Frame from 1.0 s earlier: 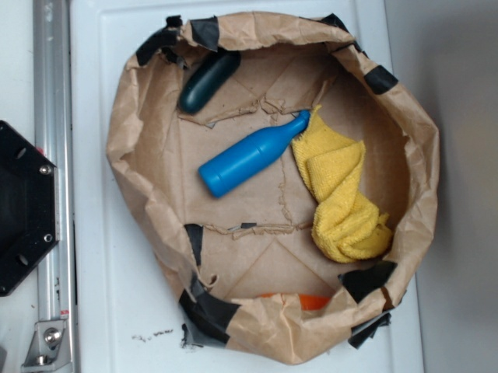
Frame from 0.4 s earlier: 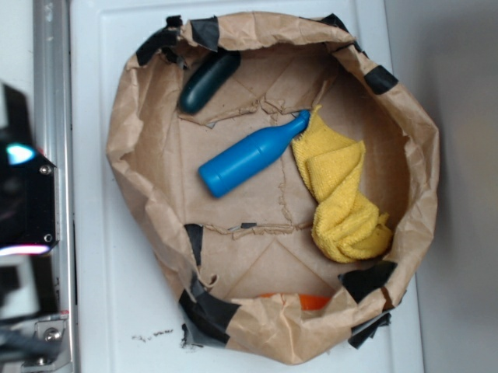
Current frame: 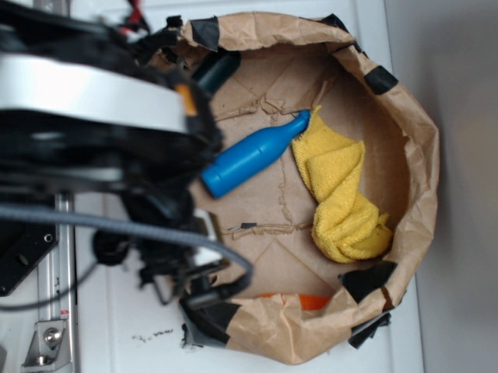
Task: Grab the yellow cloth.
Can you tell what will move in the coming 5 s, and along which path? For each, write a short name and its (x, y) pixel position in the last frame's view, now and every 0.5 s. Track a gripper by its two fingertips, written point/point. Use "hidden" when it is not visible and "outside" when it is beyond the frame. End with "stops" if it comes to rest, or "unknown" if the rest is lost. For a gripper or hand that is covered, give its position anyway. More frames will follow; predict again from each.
black robot gripper: (140, 148)/(209, 141) (263, 175)/(328, 156) (315, 190)/(372, 166) (331, 202)/(373, 181) (331, 193)/(355, 183) (304, 154)/(324, 147) (291, 147)/(320, 139) (300, 175)/(346, 166) (309, 204)/(372, 194) (316, 206)/(361, 200) (319, 206)/(341, 203)

